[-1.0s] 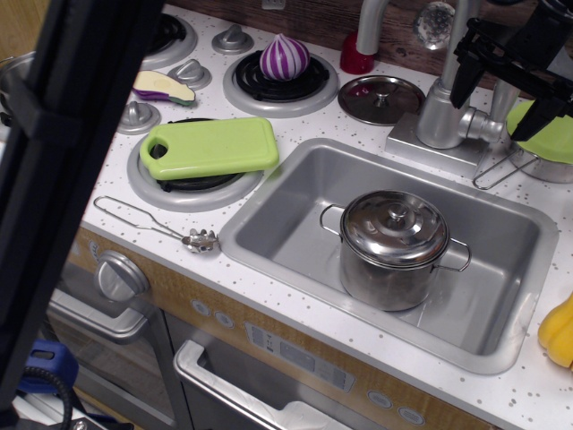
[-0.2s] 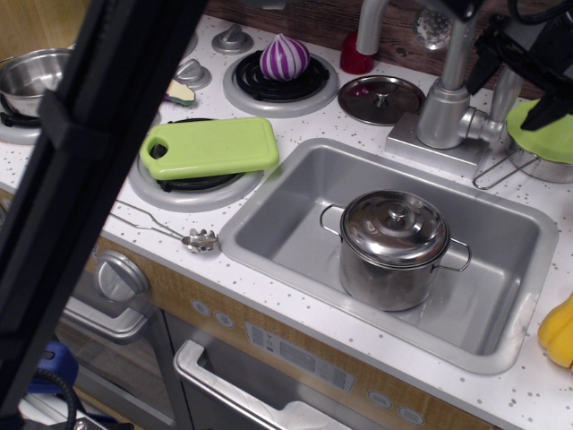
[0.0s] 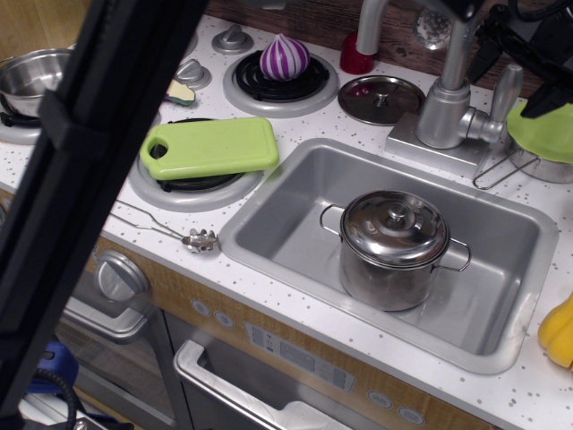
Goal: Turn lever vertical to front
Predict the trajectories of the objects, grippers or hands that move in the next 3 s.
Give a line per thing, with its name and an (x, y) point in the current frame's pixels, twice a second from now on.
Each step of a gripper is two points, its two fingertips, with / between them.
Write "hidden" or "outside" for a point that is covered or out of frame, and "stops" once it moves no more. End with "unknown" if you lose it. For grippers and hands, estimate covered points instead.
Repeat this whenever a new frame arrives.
silver faucet lever: (501, 103) (501, 104) (500, 105) (492, 123) (486, 136) stops
black robot gripper: (470, 83)/(525, 116) (487, 72)/(538, 104) (491, 73)/(525, 94) (500, 120)/(519, 132) (498, 160)/(509, 167) (498, 153)/(510, 159) (492, 140)/(504, 146)

